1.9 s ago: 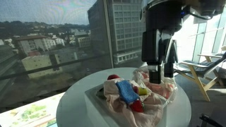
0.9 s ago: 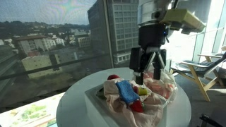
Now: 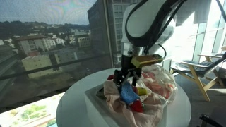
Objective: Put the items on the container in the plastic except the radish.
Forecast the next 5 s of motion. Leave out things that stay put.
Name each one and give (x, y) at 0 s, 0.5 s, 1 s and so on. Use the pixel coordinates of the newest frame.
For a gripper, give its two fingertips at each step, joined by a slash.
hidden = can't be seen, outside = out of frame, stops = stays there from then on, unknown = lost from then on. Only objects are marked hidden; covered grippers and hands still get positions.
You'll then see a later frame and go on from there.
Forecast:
blue cloth: (128, 93) (127, 94) (131, 92) (137, 76) (161, 67) (183, 61) (175, 67) (166, 73) (156, 79) (151, 86) (150, 91)
red toy strawberry: (136, 107) (136, 107) (136, 107) (136, 107) (136, 107) (136, 107) (136, 107) (136, 107) (136, 107) (136, 107) (134, 111)
gripper: (134, 85)/(121, 91) (127, 90)/(116, 94) (126, 91)/(121, 93) (132, 78)/(129, 79) (156, 61)/(152, 61) (183, 63)/(179, 64) (175, 69)/(172, 70) (166, 76)/(163, 76) (157, 78)/(155, 79) (154, 83)/(148, 85) (152, 85)/(139, 89)

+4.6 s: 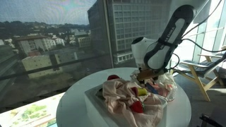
yellow tub with pink lid: (140, 91) (139, 95) (138, 96) (138, 96) (138, 96) (139, 95) (140, 93) (142, 91) (147, 86) (157, 76) (155, 78)
red toy strawberry: (136, 107) (134, 112) stops
gripper: (153, 84)/(146, 86) (154, 84)/(141, 89) (154, 74)/(139, 81) (143, 79)/(126, 81) (147, 91)/(130, 94) (148, 89)/(133, 93) (146, 90)/(131, 94) (142, 93)/(133, 96) (150, 83)/(140, 85) (160, 75)/(151, 76) (159, 78)/(151, 79)

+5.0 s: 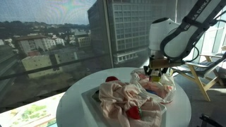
yellow tub with pink lid: (155, 78) (150, 88) (150, 87) (149, 86) (149, 86) (149, 86) hidden hidden (149, 86) stops
red toy strawberry: (134, 113) (134, 113) (134, 113) (134, 113) (134, 113) (134, 113) (135, 113) (136, 111) (145, 91) (149, 84) (150, 85)
gripper: (159, 78)/(151, 79) (154, 81)/(143, 82) (152, 84)/(139, 86) (151, 71)/(136, 77) (136, 81)/(120, 86) (139, 103)/(124, 115) (143, 104)/(131, 119) (141, 109)/(135, 116) (148, 87)/(141, 91) (160, 83)/(152, 85) (156, 84)/(150, 86)

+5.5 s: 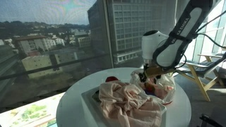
pale pink cloth: (129, 105) (129, 105) (129, 105) (129, 105) (129, 106) (128, 106) (127, 90) (126, 74) (148, 66) (172, 60) (171, 64)
gripper: (154, 83)/(145, 85) (158, 88)/(143, 92) (152, 76)/(136, 83) (129, 74)/(115, 78) (127, 92)/(113, 97) (124, 95)/(117, 98) (121, 84)/(119, 85) (126, 52)/(124, 52) (150, 25)/(148, 24) (174, 35)/(171, 35) (174, 42)/(171, 42)

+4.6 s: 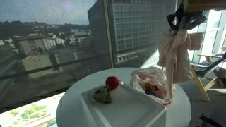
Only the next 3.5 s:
pale pink cloth: (177, 59) (170, 65) (164, 74) (159, 83) (158, 88) (159, 89) (158, 91) (157, 92)
gripper: (177, 36)/(175, 36) (171, 44)/(168, 44) (165, 57)/(163, 58) (156, 69)/(154, 69) (154, 79)/(152, 79) (155, 79)/(153, 79) (151, 86)/(150, 85) (150, 92)/(145, 90)

